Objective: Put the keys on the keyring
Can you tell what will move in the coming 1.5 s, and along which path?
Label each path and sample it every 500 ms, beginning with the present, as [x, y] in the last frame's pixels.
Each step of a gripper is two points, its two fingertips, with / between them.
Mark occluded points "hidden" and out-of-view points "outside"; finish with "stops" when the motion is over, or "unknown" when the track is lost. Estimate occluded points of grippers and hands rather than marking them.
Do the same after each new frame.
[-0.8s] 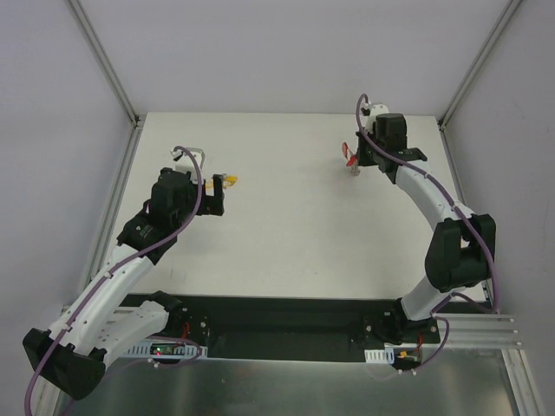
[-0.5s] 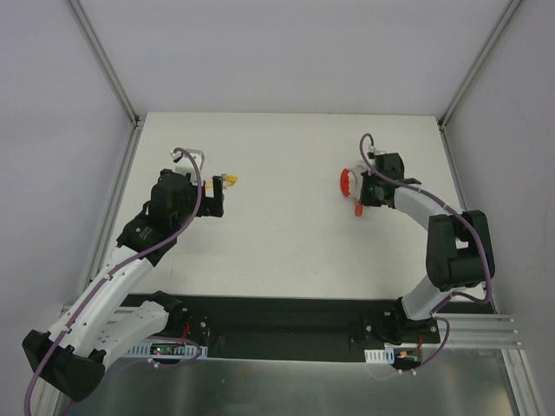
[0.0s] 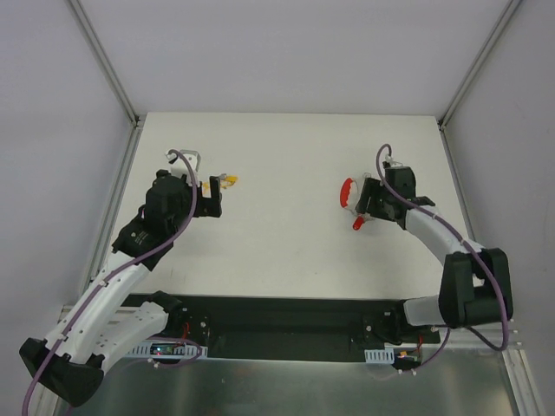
robot's left gripper: [187, 188]/[220, 193] [168, 185]/[203, 185] [149, 187]/[186, 183] [149, 189]/[185, 186]
robot's right gripper: [358, 207]/[377, 211] [413, 188]/[447, 201] [448, 224]/[485, 242] [442, 232]/[478, 250]

